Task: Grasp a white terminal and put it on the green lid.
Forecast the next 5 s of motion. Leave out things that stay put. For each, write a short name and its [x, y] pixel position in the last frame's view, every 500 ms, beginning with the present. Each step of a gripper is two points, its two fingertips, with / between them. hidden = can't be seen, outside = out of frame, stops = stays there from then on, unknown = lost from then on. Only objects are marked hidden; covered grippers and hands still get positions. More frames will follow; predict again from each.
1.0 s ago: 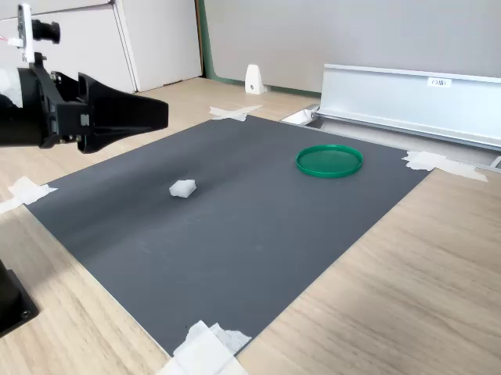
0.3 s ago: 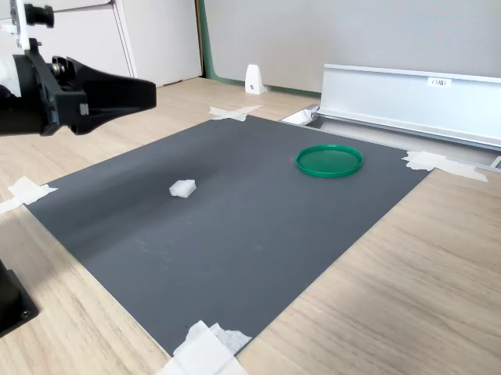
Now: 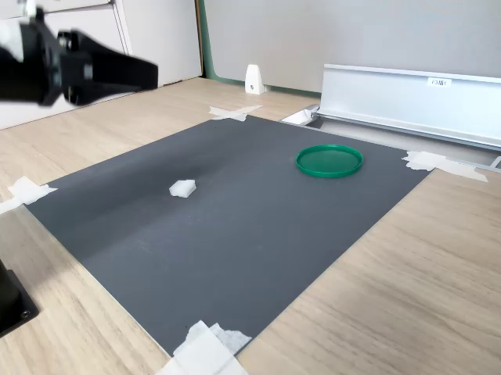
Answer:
gripper: [149, 75]/[149, 75] [152, 64]/[152, 64] [150, 100]/[151, 100] [132, 114]/[183, 120] [132, 125]/[184, 138] [124, 156]/[173, 166] [136, 165]/[182, 175] [140, 164]/[186, 174] [140, 171]/[185, 181] [129, 157]/[176, 166] [143, 162]/[192, 170]

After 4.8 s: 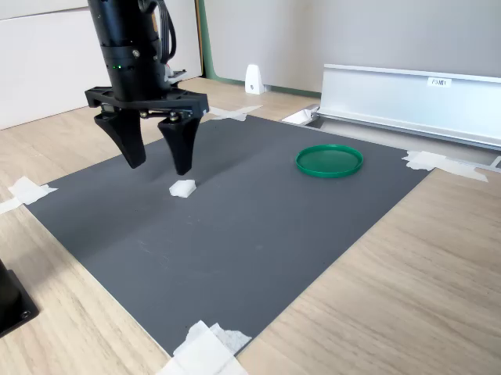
white terminal: [182, 188] [182, 188] [182, 188] [191, 175] [254, 141] [314, 148] [326, 154] stops
gripper: [139, 160]/[186, 169] [150, 171]/[199, 180] [162, 183]/[204, 190] [173, 185]/[191, 188] [242, 132]/[263, 135] [320, 147]/[341, 149] [312, 149]/[337, 153] [308, 153]/[358, 160] [293, 51]/[298, 51] outside [156, 69]/[157, 69]

